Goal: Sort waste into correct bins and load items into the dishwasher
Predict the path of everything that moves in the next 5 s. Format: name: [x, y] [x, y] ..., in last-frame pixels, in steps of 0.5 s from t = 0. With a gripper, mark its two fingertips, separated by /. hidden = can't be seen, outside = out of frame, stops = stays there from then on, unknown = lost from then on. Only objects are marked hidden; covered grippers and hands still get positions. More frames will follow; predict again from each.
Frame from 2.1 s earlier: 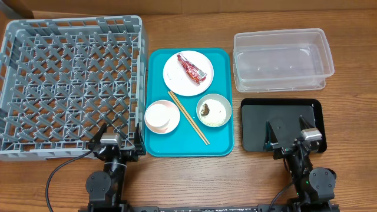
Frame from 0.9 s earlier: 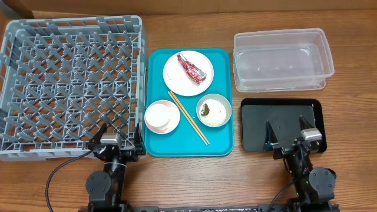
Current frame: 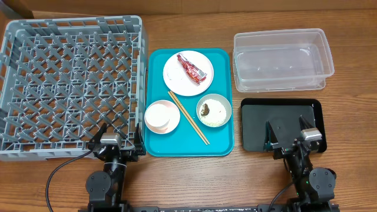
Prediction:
robot's left gripper: [107, 124]/[138, 124] [107, 124]/[138, 124] [107, 124]/[138, 124] [107, 124]/[138, 125] [104, 128]/[136, 128] [104, 125]/[136, 122] [111, 129]/[141, 126] [99, 140]/[128, 130] [93, 142]/[122, 130] stops
robot's right gripper: [268, 122]/[299, 117] [268, 122]/[300, 117] [268, 122]/[300, 117] [267, 122]/[297, 118] [271, 120]/[300, 119] [264, 109]/[294, 112] [254, 107]/[282, 110] [224, 102]/[249, 98] [192, 115]/[208, 108] [196, 119]/[203, 117] [199, 122]/[205, 120]

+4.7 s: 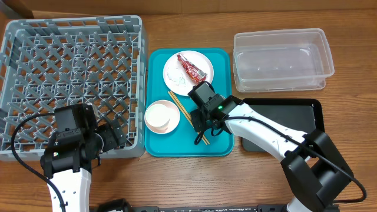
grey bowl: [213, 110] [213, 110] [213, 110] [220, 104] [233, 105] [252, 112] [270, 119] [272, 115] [274, 111] [275, 107] [268, 105]
white rice: hidden hidden hidden [223, 104] [235, 109] [257, 117] [279, 125] [278, 125] stops
robot's right gripper: [198, 120]/[204, 118] [200, 122]/[205, 121] [202, 121]/[203, 121] [196, 105]/[196, 105] [239, 92]/[240, 92] [262, 101]/[262, 101] [275, 106]/[275, 106] [286, 98]/[286, 98] [287, 97]/[287, 97] [285, 96]/[285, 96] [273, 95]/[273, 95]

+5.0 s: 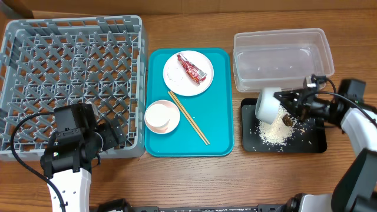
grey bowl: [268, 105] [227, 94] [214, 104] [209, 107] stops
white cup: [157, 115] [157, 115] [157, 115] [157, 115] [157, 115] [157, 115] [174, 101] [196, 82] [205, 74] [198, 79] [190, 85]
robot's left gripper: [93, 141]/[121, 129] [93, 141]/[121, 129] [93, 141]/[121, 129] [93, 141]/[121, 128] [93, 141]/[121, 128] [93, 141]/[121, 128] [93, 141]/[121, 128] [97, 134]/[125, 123] [137, 97]/[161, 99] [173, 80]/[188, 98] [182, 79]/[193, 104]
robot's right gripper: [273, 95]/[273, 95] [221, 96]/[221, 96] [199, 110]/[199, 110] [194, 117]/[200, 114] [184, 102]/[190, 99] [167, 116]/[174, 112] [172, 116]/[173, 116] [197, 81]/[197, 81] [218, 77]/[218, 77] [201, 85]/[201, 85] [199, 89]/[200, 89]

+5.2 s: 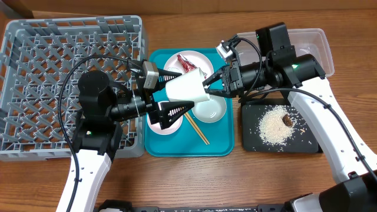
white cup: [187, 87] [187, 87] [187, 87] [187, 86] [157, 79] [95, 97] [91, 107] [87, 116] stops
robot's left gripper: [182, 77]/[193, 103] [182, 77]/[193, 104] [185, 82]/[191, 101] [183, 84]/[190, 99] [147, 86]/[160, 90] [88, 112]/[103, 103] [76, 128]/[93, 118] [74, 126]/[99, 110] [90, 95]/[114, 82] [156, 96]/[184, 100] [168, 119]/[187, 124]
robot's right gripper: [200, 90]/[200, 90] [200, 90]/[200, 90] [199, 91]/[199, 91] [198, 92]/[200, 94] [234, 81]/[241, 85] [274, 89]/[284, 93] [280, 90]/[290, 95] [280, 91]/[290, 95] [278, 92]/[291, 98] stops

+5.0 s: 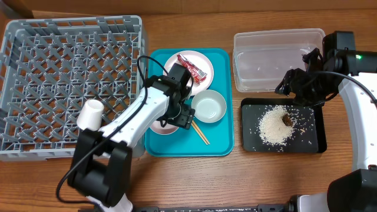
pink bowl: [164, 117] [163, 114] [153, 97] [126, 67] [110, 64] [114, 71] [106, 83] [104, 87] stops
robot's left gripper: [168, 119]/[187, 124] [177, 123]/[177, 123] [181, 94]/[181, 94] [138, 65]/[138, 65] [112, 61]/[113, 61] [117, 68]/[117, 68] [100, 88]/[107, 79] [93, 92]/[104, 78] [113, 69]/[136, 66] [192, 79]/[216, 92] [209, 107]/[227, 122]
robot's right gripper: [276, 92]/[293, 100] [276, 92]/[293, 100] [276, 93]/[293, 101] [276, 93]/[293, 101] [276, 93]/[293, 101] [276, 93]/[293, 101] [276, 93]/[293, 101] [276, 94]/[293, 102] [276, 95]/[298, 105] [278, 95]/[303, 106] [280, 95]/[306, 107]

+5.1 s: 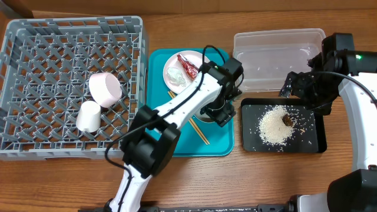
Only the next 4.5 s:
grey bowl: [209, 107] [202, 103] [195, 79] [145, 46] [120, 48] [95, 49] [89, 59] [84, 64] stops
pair of wooden chopsticks: [188, 118] [174, 124] stops
robot's left gripper: [209, 112]/[224, 124] [213, 119]/[213, 119] [213, 83]/[213, 83] [150, 40]/[150, 40] [112, 33]/[112, 33] [95, 46]/[95, 46] [78, 71]/[82, 56] [58, 63]/[72, 48] [116, 68]/[142, 58] [136, 88]/[168, 76]

